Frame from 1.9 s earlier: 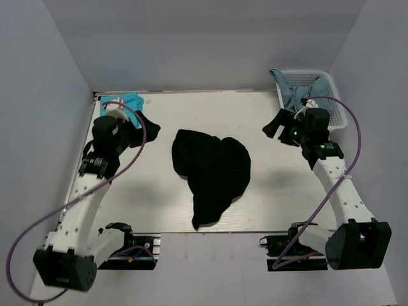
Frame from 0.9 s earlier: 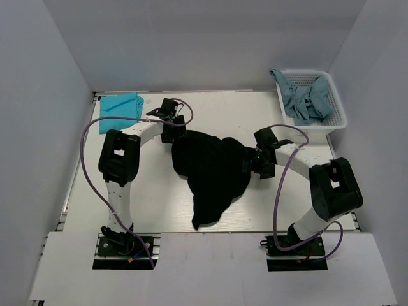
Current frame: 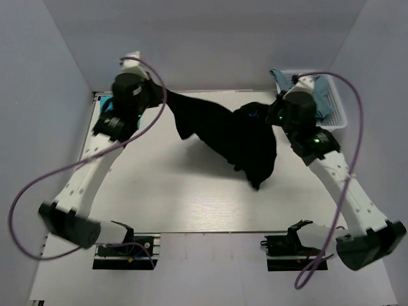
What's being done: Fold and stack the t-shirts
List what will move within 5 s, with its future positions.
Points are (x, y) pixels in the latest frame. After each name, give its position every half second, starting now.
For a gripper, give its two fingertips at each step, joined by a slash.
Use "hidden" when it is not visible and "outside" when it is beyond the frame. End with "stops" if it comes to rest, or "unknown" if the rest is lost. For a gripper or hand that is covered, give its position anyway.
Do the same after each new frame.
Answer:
black t-shirt: (229, 131) (207, 123) (200, 151) (201, 165) (203, 172) (203, 173) (203, 173) (203, 173) (203, 172) (203, 169) (206, 159)
robot's left gripper: (160, 88)/(160, 88) (97, 78)/(97, 78) (73, 85)/(73, 85) (147, 115)/(147, 115) (141, 118)/(158, 111) (130, 173)/(147, 162) (137, 186)/(149, 175) (144, 183)/(147, 181) (143, 175)/(143, 175) (139, 165)/(139, 165) (135, 152)/(135, 152)
robot's right gripper: (268, 107)/(268, 107) (313, 71)/(313, 71) (325, 73)/(325, 73) (254, 108)/(254, 108) (240, 108)/(257, 108) (256, 128)/(275, 134) (253, 140)/(271, 146) (255, 139)/(273, 146) (263, 156)/(282, 162) (269, 177)/(283, 182) (273, 170)/(273, 170)

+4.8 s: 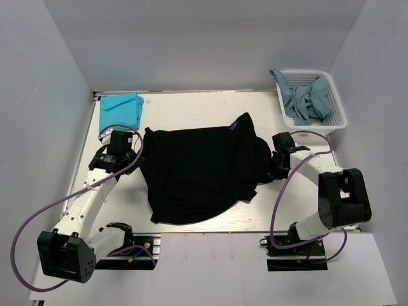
black t-shirt: (203, 168) (211, 148) (225, 131) (241, 151) (239, 179) (222, 197) (222, 197) (222, 197) (222, 196) (222, 192) (229, 147)
robot's left gripper: (138, 163)/(138, 163) (120, 126)/(120, 126) (76, 110)/(76, 110) (45, 119)/(45, 119) (117, 142)/(117, 142) (134, 185)/(152, 172) (161, 177)/(178, 168) (166, 179)/(179, 174) (174, 175)/(178, 174) (174, 152)/(174, 152) (128, 98)/(128, 98)
robot's right gripper: (272, 178)/(272, 178) (294, 112)/(294, 112) (359, 65)/(359, 65) outside (302, 114)/(302, 114) (283, 162)/(283, 162) (281, 164)/(281, 164) (280, 166)/(280, 166) (280, 167)/(280, 167) (286, 159)/(286, 159) (348, 96)/(348, 96)

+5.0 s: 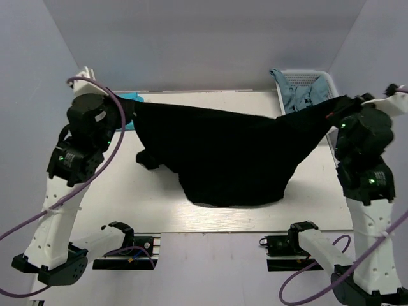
black t-shirt: (229, 148) (214, 125) (207, 166) (211, 180) (221, 180) (219, 175) (216, 172) stops
robot's left gripper: (132, 100)/(132, 100) (71, 82)/(71, 82) outside (38, 84)/(38, 84) (139, 110)/(139, 110) (144, 102)/(144, 102) (142, 92)/(159, 86) (154, 110)/(171, 104) (165, 161)/(183, 155) (142, 185)/(158, 178) (140, 193)/(148, 189)
robot's right gripper: (343, 98)/(343, 98) outside outside outside (312, 91)/(312, 91) (288, 89)/(288, 89) (265, 69)/(283, 71) (267, 96)/(287, 100) (261, 161)/(279, 168) (247, 163)/(264, 167) (247, 166)/(263, 172)

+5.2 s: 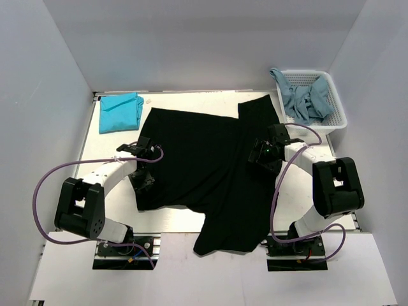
black t-shirt: (215, 172) (215, 171) (223, 168) (224, 168) (225, 169) (225, 169) (225, 170) (225, 170) (227, 170) stops
robot's left gripper: (141, 193)/(147, 190) (141, 192)/(153, 187) (148, 189)/(161, 186) (157, 196)/(164, 194) (145, 196)/(145, 196) (132, 209)/(150, 202) (151, 214)/(166, 208) (147, 219)/(150, 218) (150, 201)/(150, 201) (146, 224)/(161, 220) (150, 182)/(172, 178)
robot's right gripper: (247, 164)/(263, 171) (248, 163)/(264, 171) (260, 158)/(276, 166) (261, 158)/(277, 166) (264, 158)/(280, 166) (264, 158)/(281, 166) (265, 159)/(281, 167) (265, 159)/(281, 167) (270, 161)/(285, 168) (271, 160)/(287, 168) (269, 158)/(286, 165)

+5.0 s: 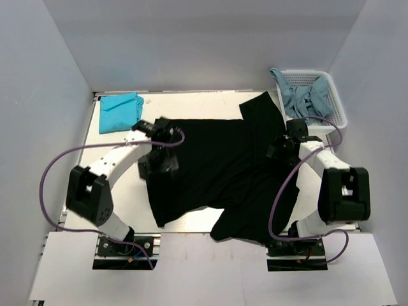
black t-shirt: (228, 173) (227, 172) (212, 158) (207, 146) (207, 143) (207, 143) (207, 144) (213, 150) (216, 152) (216, 152) (212, 151)
robot's left gripper: (150, 182)/(172, 177) (170, 151)/(188, 147) (156, 127)/(172, 122) (158, 115)/(173, 109) (159, 128)/(176, 122) (152, 161)/(169, 153) (150, 159)/(167, 151) (148, 160)/(165, 152) (146, 140)/(164, 134) (159, 126)/(175, 121) (142, 142)/(158, 134)
robot's right gripper: (269, 158)/(286, 164) (253, 147)/(271, 149) (233, 135)/(249, 134) (228, 116)/(244, 114) (263, 145)/(281, 149) (265, 157)/(278, 163) (271, 162)/(271, 162) (285, 179)/(286, 180) (277, 148)/(293, 155) (262, 148)/(276, 152) (250, 128)/(265, 131)

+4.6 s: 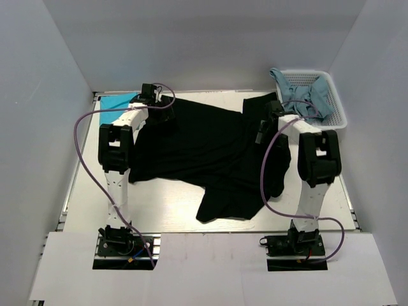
black t-shirt: (216, 152) (212, 151) (208, 150) (208, 150) (207, 148) (205, 144) (203, 142) (203, 142) (202, 140) (200, 137) (198, 136)
robot's left gripper: (158, 127)/(174, 121) (139, 144)/(155, 136) (138, 135)/(155, 128) (149, 115)/(165, 110) (152, 115)/(168, 110) (151, 100)/(165, 93) (149, 89)/(165, 82) (150, 185)/(164, 174) (147, 189)/(162, 177) (145, 183)/(161, 172) (140, 178)/(157, 167)
robot's right gripper: (260, 147)/(274, 151) (249, 125)/(265, 129) (249, 121)/(267, 123) (247, 118)/(265, 119) (240, 118)/(256, 119) (237, 106)/(253, 106) (244, 107)/(263, 107) (245, 207)/(264, 207) (245, 197)/(245, 198) (231, 156)/(231, 156) (221, 148)/(236, 150)

